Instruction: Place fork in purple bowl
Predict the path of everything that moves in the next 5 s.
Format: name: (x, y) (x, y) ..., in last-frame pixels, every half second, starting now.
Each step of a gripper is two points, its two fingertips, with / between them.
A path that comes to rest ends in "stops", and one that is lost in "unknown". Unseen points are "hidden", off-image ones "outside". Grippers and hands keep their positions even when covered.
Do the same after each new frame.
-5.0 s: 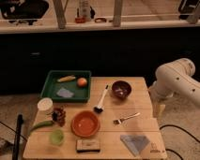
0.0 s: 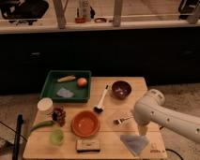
robot's right gripper: (142, 135)/(132, 113) (142, 135)/(131, 113) (142, 134)/(130, 113) (142, 134)/(130, 113) (142, 133)/(129, 113) (140, 131)/(128, 111) (137, 129)/(126, 110) (134, 130)/(124, 111) (131, 128)/(124, 115) (128, 121)/(128, 120) (128, 121)/(127, 120)

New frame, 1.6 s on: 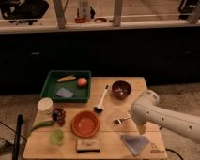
metal fork: (126, 119) (126, 119) (126, 119) (126, 119) (126, 119) (126, 119) (127, 120) (127, 120) (127, 117) (128, 114) (128, 111)
robot's right gripper: (142, 133)/(130, 113) (142, 133)/(129, 113) (140, 130)/(128, 111) (137, 130)/(126, 110) (134, 130)/(124, 112) (130, 126)/(125, 116) (128, 121)/(128, 120) (128, 121)/(127, 120) (133, 118)/(133, 116) (134, 115)/(133, 114) (133, 110)/(133, 108)

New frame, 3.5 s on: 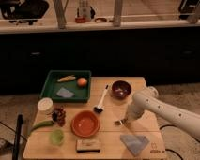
metal fork: (127, 120) (127, 117) (128, 114) (128, 111) (129, 108) (129, 105) (130, 102) (130, 99) (131, 96) (131, 94) (132, 91)
robot's right gripper: (128, 121)/(127, 120) (133, 118)/(133, 116) (134, 115)/(133, 114) (133, 110)/(133, 108) (133, 104)/(133, 103) (132, 100)/(131, 99) (131, 96)/(131, 95) (130, 93)/(129, 91) (129, 92)/(129, 91) stops

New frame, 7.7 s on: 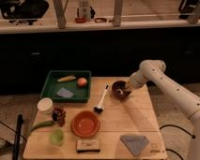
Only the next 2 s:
metal fork: (129, 88) (128, 87) (126, 86) stops
robot's right gripper: (127, 90)/(127, 89) (126, 89)/(125, 88) (125, 89)/(124, 87) (125, 90)/(122, 86) (128, 95)/(119, 81)

